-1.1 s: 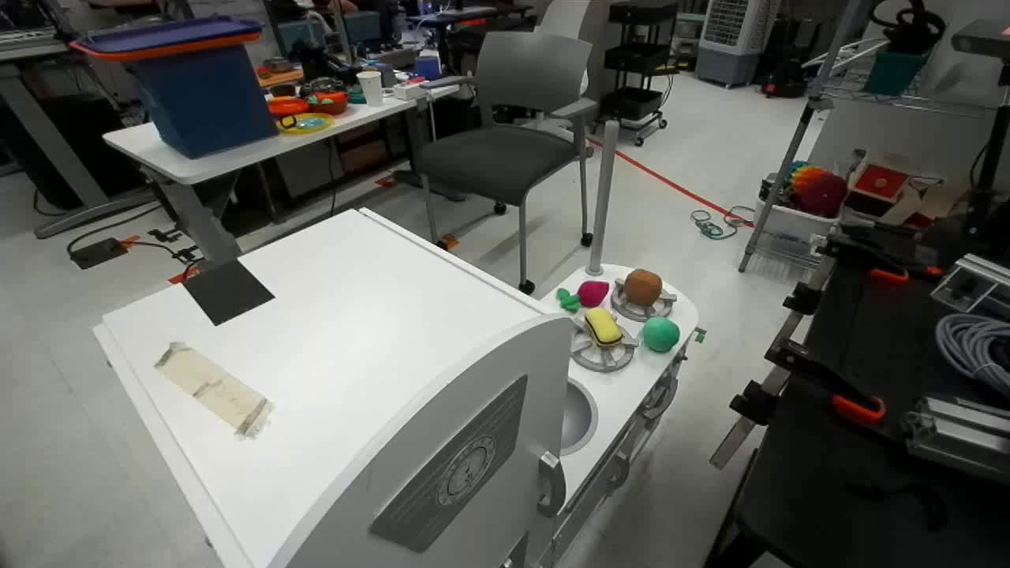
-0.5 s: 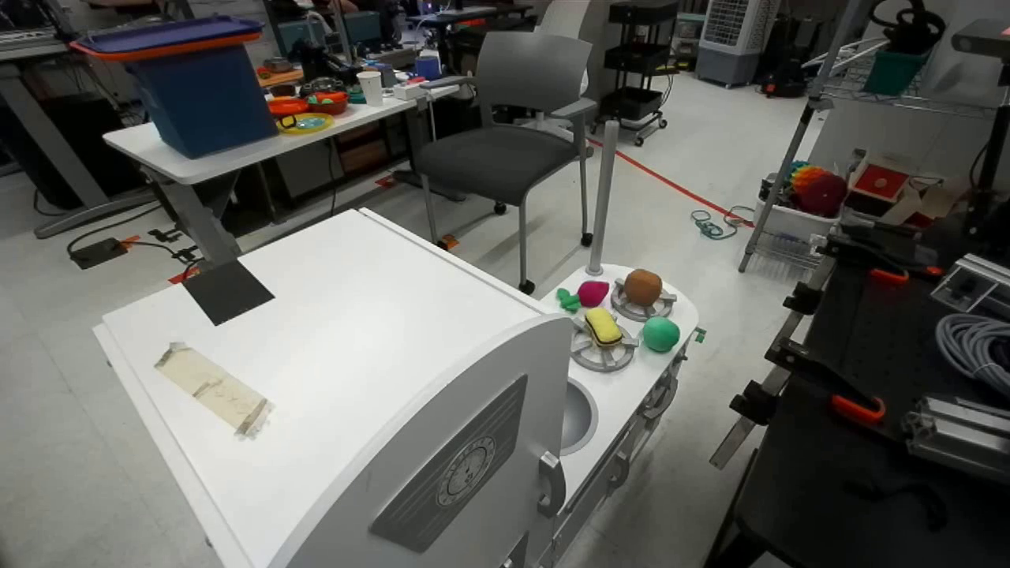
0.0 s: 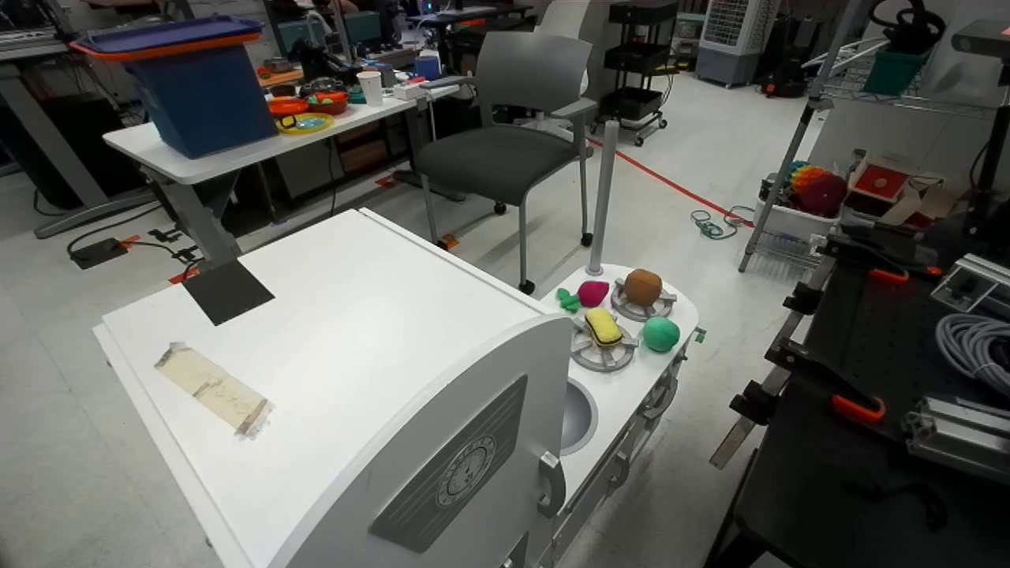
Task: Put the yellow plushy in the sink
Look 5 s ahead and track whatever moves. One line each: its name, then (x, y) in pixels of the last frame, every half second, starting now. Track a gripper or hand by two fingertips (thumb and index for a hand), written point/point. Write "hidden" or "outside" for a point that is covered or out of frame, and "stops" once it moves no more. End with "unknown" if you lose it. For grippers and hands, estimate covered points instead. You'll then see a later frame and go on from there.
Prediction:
human hand: outside outside outside (913, 106)/(909, 131) (871, 152)/(862, 175) (839, 174)/(826, 194) (828, 195)/(812, 213) (836, 185)/(816, 201) (870, 148)/(854, 164) (870, 178)/(854, 195) (896, 192)/(879, 211)
gripper: outside (1001, 54)/(990, 114) (825, 127)/(797, 178) (755, 161)/(719, 201) (709, 235)/(662, 261) (656, 291)/(607, 305) (636, 304)/(590, 313) (631, 328)/(592, 337) (600, 331)/(585, 336) (567, 392)/(559, 396) (574, 408)/(566, 412)

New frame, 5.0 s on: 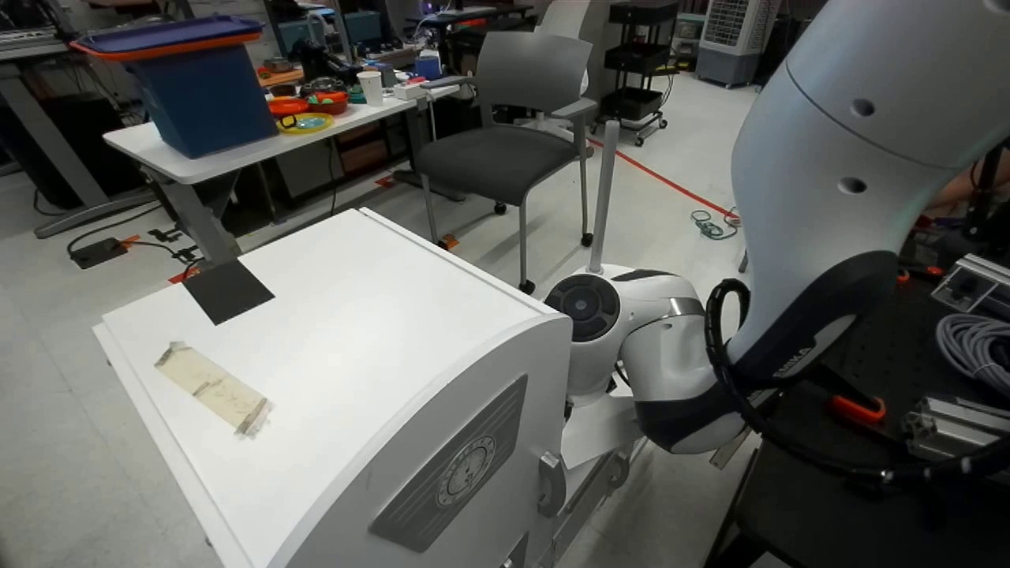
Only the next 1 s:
gripper: (574, 408)/(566, 412) (574, 388)/(554, 396) (584, 389)/(540, 408)

